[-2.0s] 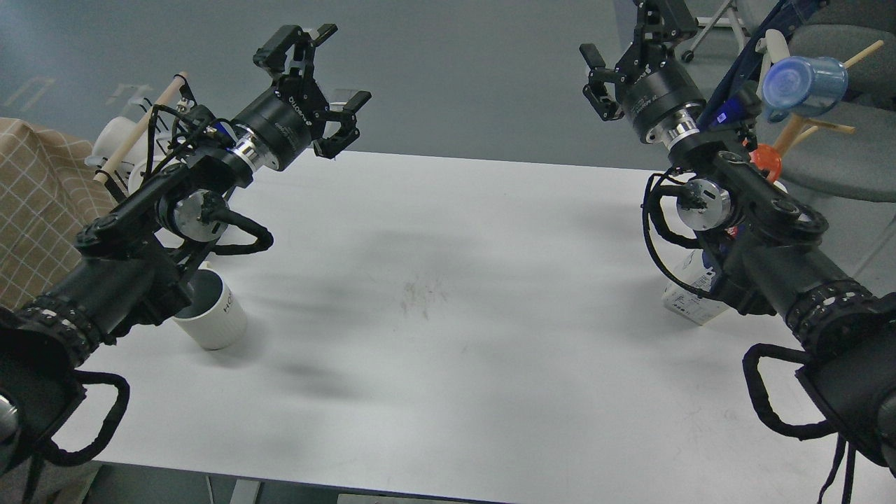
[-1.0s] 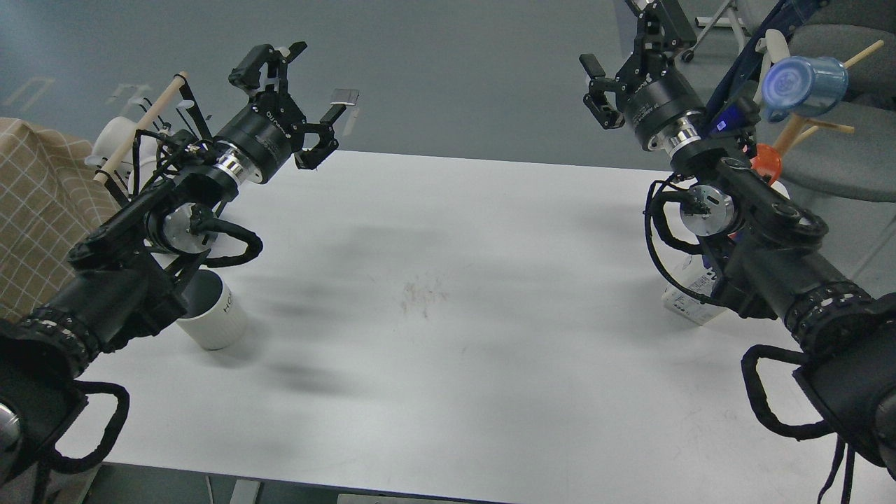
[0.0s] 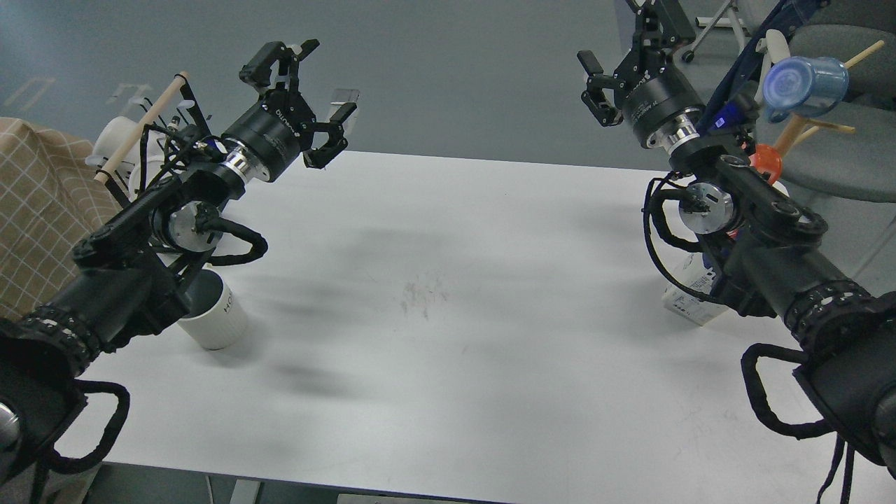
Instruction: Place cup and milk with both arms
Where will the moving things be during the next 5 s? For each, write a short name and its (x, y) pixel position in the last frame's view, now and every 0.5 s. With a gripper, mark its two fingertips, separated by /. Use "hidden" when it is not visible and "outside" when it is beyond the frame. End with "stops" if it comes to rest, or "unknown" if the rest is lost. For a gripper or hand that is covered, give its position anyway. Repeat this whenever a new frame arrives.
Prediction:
white mug with dark interior: (207, 308) (207, 308) (207, 308) (207, 308) (207, 308) (207, 308) (210, 308) (223, 301) (332, 215) (409, 244) (420, 275)
robot's left gripper: (316, 47)/(351, 105) (325, 40)/(353, 101) (315, 115)/(286, 140) (213, 253)/(170, 237) (198, 289)/(153, 281) (200, 292)/(167, 287) (195, 292)/(195, 292) (195, 292)/(195, 292) (293, 183)/(293, 183) (395, 222)/(395, 222) (409, 252)/(409, 252)
robot's right gripper: outside/(589, 53) outside/(589, 53) outside/(587, 51) outside/(576, 52) outside/(570, 52) outside/(571, 54) outside/(571, 55) outside/(571, 54) outside/(581, 39) outside outside

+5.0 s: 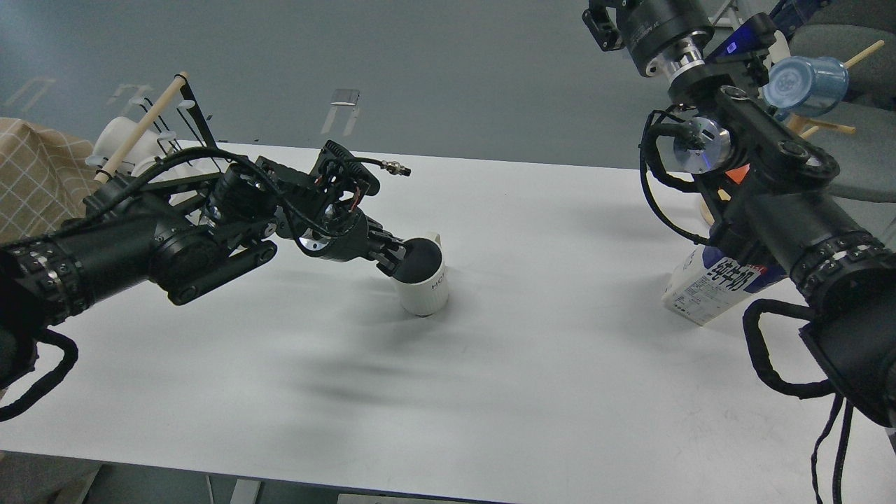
blue and white milk carton: (735, 263) (735, 263) (735, 263) (735, 263) (735, 263) (735, 263) (735, 263) (735, 263) (701, 248) (611, 230) (528, 249)
robot's left gripper: (408, 252)/(408, 252) (421, 262)/(394, 235) (443, 210)/(406, 179) outside outside outside stops
robot's right gripper: outside outside outside outside (883, 53)/outside (878, 224)/outside (801, 277)/(855, 248) (752, 261)/(764, 255) (755, 243)/(755, 243) (640, 229)/(640, 229) (543, 250)/(543, 250)

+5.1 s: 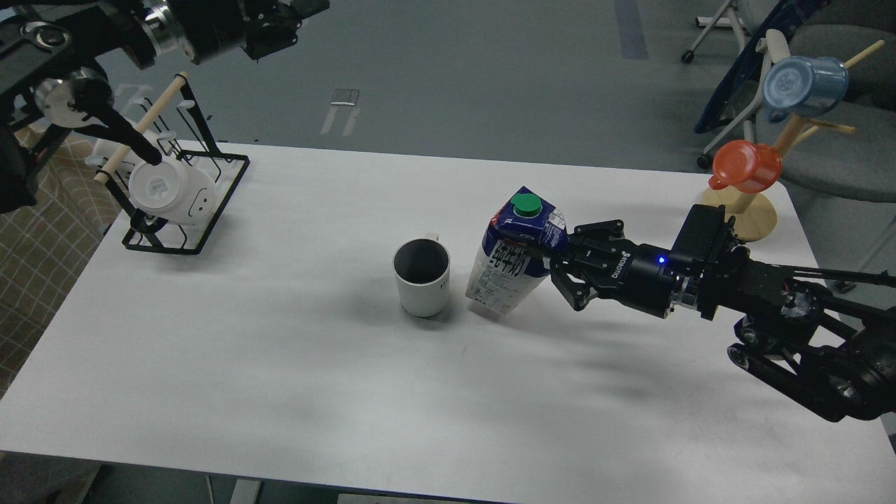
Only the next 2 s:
robot's right gripper: (538, 250)/(538, 250) (513, 258)/(526, 240) (506, 276)/(535, 235) (586, 275)/(615, 228) outside

